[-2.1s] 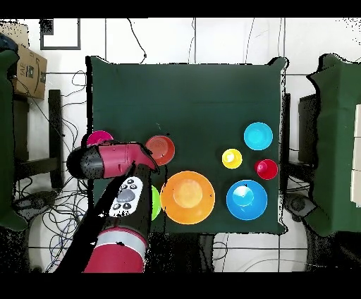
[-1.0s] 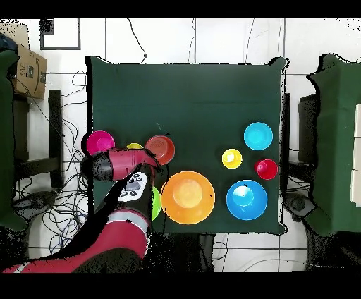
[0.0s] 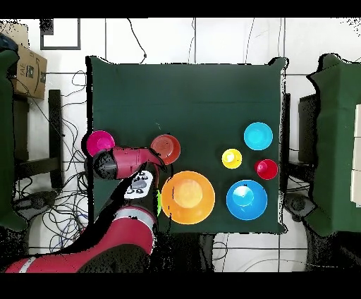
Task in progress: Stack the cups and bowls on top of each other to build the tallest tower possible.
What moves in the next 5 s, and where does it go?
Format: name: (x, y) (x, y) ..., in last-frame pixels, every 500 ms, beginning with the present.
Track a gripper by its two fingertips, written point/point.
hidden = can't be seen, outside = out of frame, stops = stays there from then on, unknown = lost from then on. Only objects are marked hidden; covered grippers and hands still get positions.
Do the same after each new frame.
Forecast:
yellow cup: hidden hidden (139, 148) (135, 144) (132, 140) (148, 137) (172, 140) (174, 143) (170, 146) (164, 148) (160, 148)
gripper: (136, 150)/(136, 150) (137, 150)/(137, 150) (135, 146)/(135, 146) (129, 137)/(129, 137) (125, 132)/(125, 132) (142, 126)/(142, 126) (167, 131)/(167, 131) (169, 135)/(169, 135) (164, 138)/(164, 138) (156, 141)/(156, 141) (152, 141)/(152, 141)

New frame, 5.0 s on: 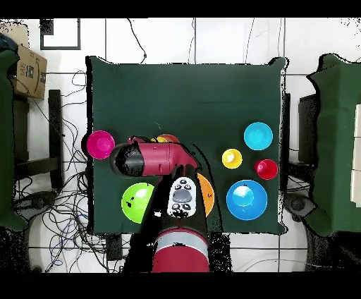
yellow cup: (160, 148) (159, 151) (160, 154) (163, 155) (166, 155) stops
gripper: (152, 141)/(152, 141) (152, 144)/(152, 144) (153, 148)/(153, 148) (155, 148)/(155, 148) (159, 149)/(159, 149) (161, 148)/(161, 148) (161, 149)/(161, 149) (162, 150)/(163, 151) (159, 150)/(168, 153) stops

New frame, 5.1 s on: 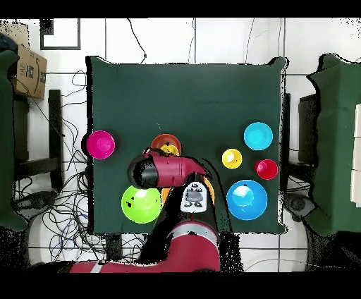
gripper: (160, 149)/(170, 152) (157, 143)/(167, 146) (153, 141)/(164, 144) (142, 141)/(154, 144) (125, 143)/(137, 146) (115, 139)/(126, 142) (120, 142)/(131, 145) (122, 142)/(133, 145) (123, 140)/(133, 143) (116, 137)/(126, 140) (107, 132)/(118, 136)

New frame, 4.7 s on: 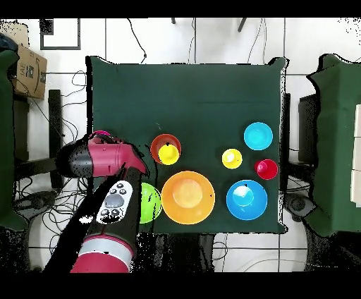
pink bowl: (100, 144) (100, 144) (100, 144) (101, 144) (107, 145) (111, 148) (110, 149) (105, 147) (101, 141) (99, 136) (99, 136)
gripper: (112, 135)/(123, 138) (105, 132)/(116, 135) (106, 133)/(117, 136) (113, 140)/(123, 143) (116, 145)/(126, 148) (118, 147)/(127, 150) (115, 147)/(124, 150) (108, 144)/(118, 147) (105, 140)/(115, 143) (105, 137)/(114, 140) (107, 137)/(116, 140)

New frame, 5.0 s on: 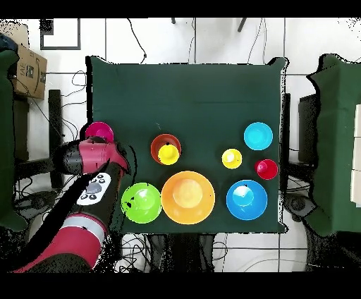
pink bowl: (99, 136) (98, 135) (98, 133) (108, 127) (133, 121) (158, 123) (168, 130) (166, 138) (163, 146) (160, 149) (164, 152)
gripper: (107, 137)/(117, 140) (111, 134)/(113, 134) (111, 133)/(112, 133) (123, 128)/(123, 128) (156, 125)/(156, 125) (180, 131)/(180, 131) (185, 139)/(185, 139) (184, 146)/(184, 146) (177, 151)/(177, 151) (174, 153)/(174, 153) (179, 156)/(179, 156)

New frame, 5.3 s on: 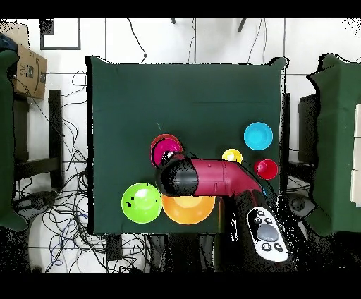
pink bowl: (166, 153) (166, 155) (161, 155) (156, 155) (156, 154) (157, 149) (157, 148) (158, 144) (158, 139) (163, 136) (170, 137)
gripper: (181, 157)/(181, 157) (179, 159)/(179, 159) (173, 158)/(173, 158) (170, 159)/(170, 159) (171, 156)/(171, 156) (171, 152)/(171, 152) (171, 152)/(171, 152) (171, 148)/(171, 148) (173, 140)/(173, 140) (178, 140)/(178, 140) (185, 140)/(185, 140)

